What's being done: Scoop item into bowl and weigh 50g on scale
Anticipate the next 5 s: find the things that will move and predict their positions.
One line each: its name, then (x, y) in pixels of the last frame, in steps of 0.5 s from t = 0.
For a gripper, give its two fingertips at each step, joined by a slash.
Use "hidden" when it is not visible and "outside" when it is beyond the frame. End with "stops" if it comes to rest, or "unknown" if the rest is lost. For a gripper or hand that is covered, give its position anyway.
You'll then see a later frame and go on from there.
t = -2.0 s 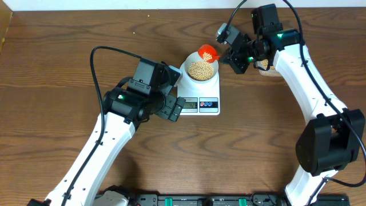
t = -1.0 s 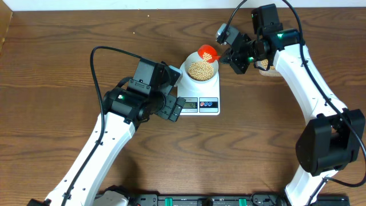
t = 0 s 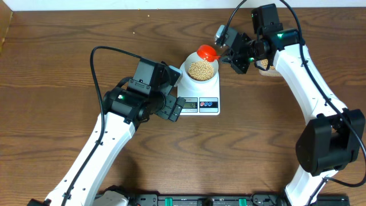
red scoop: (208, 53) (208, 52) (211, 45) (235, 32) (267, 30) (276, 40) (285, 50) (288, 54) stops
robot's right gripper: (221, 59)/(221, 59) (221, 59)/(221, 59) (220, 54)/(220, 54) (247, 37)/(247, 37) (284, 43)/(284, 43) (293, 53)/(293, 53) (293, 59)/(293, 59) stops

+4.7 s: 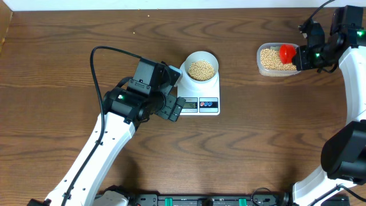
red scoop: (288, 54) (289, 54) (289, 54) (289, 54) (289, 54) (288, 54) (285, 53) (282, 54) (281, 55) (279, 56) (279, 56)
robot's right gripper: (294, 60)/(294, 60) (295, 61)/(295, 61) (295, 61)/(295, 61) (295, 61)/(295, 61) (295, 61)/(295, 61) (297, 57)/(297, 57) (291, 59)/(291, 59) (288, 59)/(288, 59) (288, 59)/(288, 59) (284, 62)/(284, 62) (282, 63)/(282, 63)

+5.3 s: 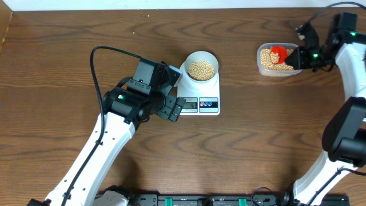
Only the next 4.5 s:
red scoop: (280, 55) (284, 51) (278, 48) (258, 49) (231, 53) (210, 56) (210, 55) (208, 54) (204, 54) (203, 55)
robot's right gripper: (287, 61)/(287, 61) (292, 59)/(292, 59) (288, 56)/(288, 56) (260, 53)/(260, 53) (233, 55)/(233, 55) (220, 62)/(220, 62) (220, 64)/(220, 64) (217, 59)/(217, 59) (215, 59)/(215, 59) (214, 60)/(214, 60)

